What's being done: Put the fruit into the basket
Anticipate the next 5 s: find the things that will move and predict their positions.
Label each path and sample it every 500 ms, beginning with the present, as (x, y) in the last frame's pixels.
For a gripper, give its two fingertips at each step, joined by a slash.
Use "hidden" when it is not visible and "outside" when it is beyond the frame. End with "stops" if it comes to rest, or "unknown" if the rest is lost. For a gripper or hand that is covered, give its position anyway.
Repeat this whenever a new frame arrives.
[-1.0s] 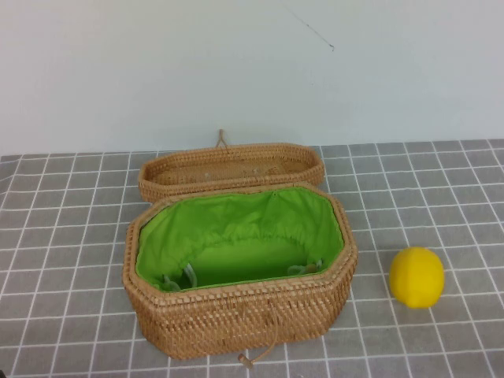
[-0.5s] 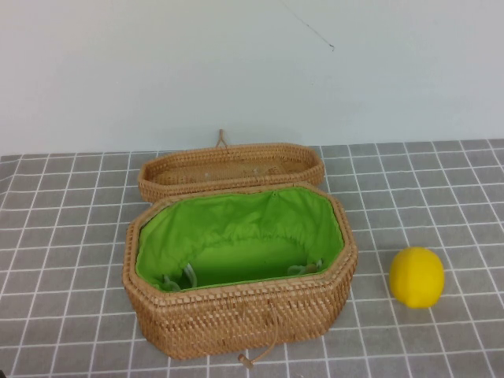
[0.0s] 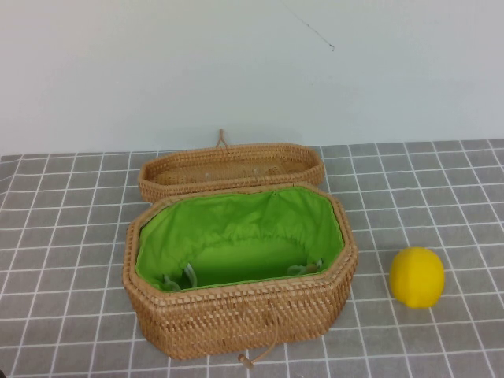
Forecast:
yellow lemon: (417, 277) (417, 277) (417, 277) (417, 277) (417, 277) (417, 277) (417, 277) (417, 277) (418, 277) (411, 176) (293, 181)
black robot gripper: outside outside outside outside outside (469, 205)/(502, 211) (425, 227)/(480, 236) (392, 262)/(459, 272) (390, 278)/(449, 286) (384, 180)/(440, 177) (269, 188)/(323, 172)

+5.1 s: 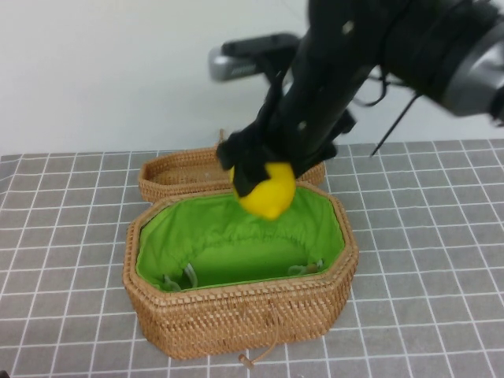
yellow lemon: (265, 189) (265, 209) (230, 248) (227, 278) (238, 284) stops
black robot gripper: (240, 196)/(295, 178) (239, 219)/(292, 199) (238, 228)/(291, 207) (250, 199)/(274, 191) (310, 177)/(315, 180) (391, 176)/(394, 183) (428, 189)/(432, 195) outside outside outside outside

